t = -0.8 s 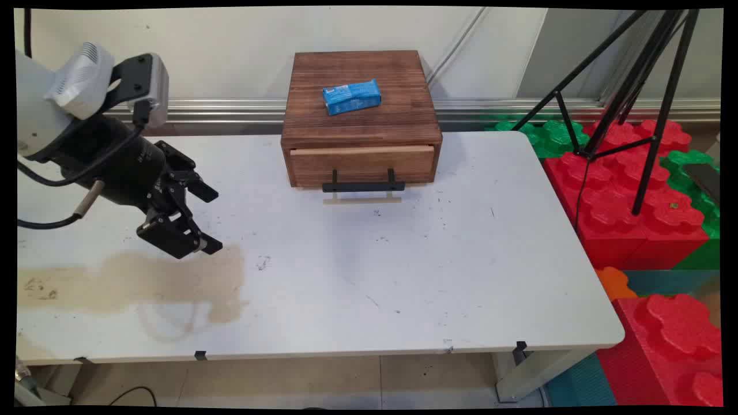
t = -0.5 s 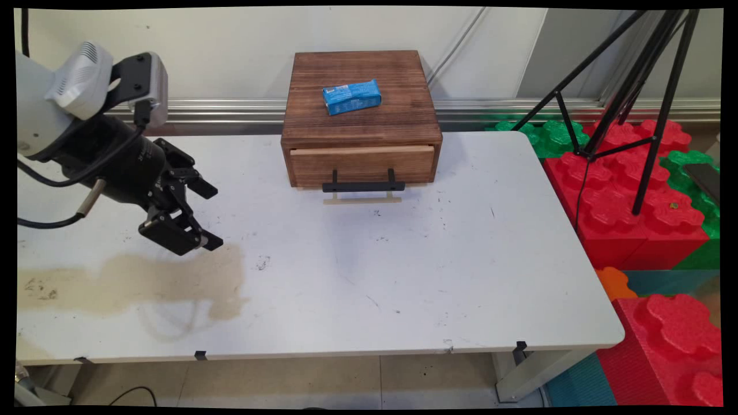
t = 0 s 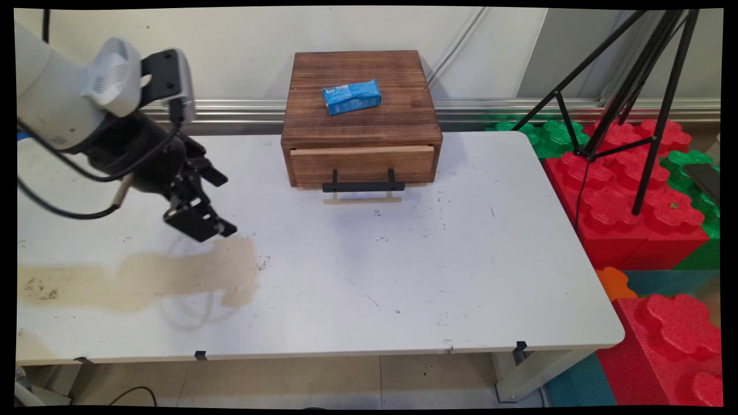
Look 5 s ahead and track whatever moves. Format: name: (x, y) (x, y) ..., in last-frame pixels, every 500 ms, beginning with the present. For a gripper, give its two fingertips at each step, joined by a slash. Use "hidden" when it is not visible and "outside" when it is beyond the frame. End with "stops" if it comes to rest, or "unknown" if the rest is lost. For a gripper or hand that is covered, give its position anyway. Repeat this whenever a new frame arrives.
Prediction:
black two-finger gripper: (226, 180)/(235, 229) (262, 165)/(273, 212) (296, 153)/(309, 197) (321, 157)/(331, 194) (338, 160)/(347, 195) (346, 168)/(355, 203) (353, 176)/(361, 211) (356, 183)/(362, 219) (356, 188)/(363, 225) (355, 194)/(362, 232) (354, 203)/(361, 242)

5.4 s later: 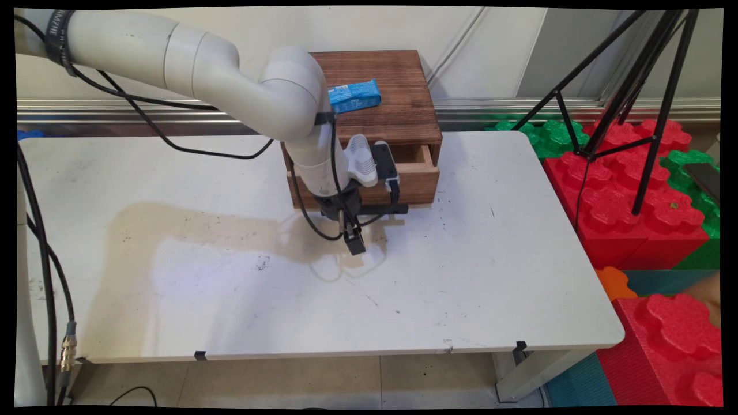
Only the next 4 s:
wooden drawer with black handle: (363, 173) (363, 179) (364, 185) (364, 190) (365, 196) (366, 201) (366, 205) (367, 210) (368, 215)
black two-finger gripper: (353, 211)/(359, 251) (350, 222)/(355, 266) (349, 233)/(353, 278) (347, 244)/(352, 292) (347, 255)/(352, 305) (347, 265)/(351, 316) (346, 275)/(349, 326) (345, 284)/(347, 337) (343, 295)/(344, 348)

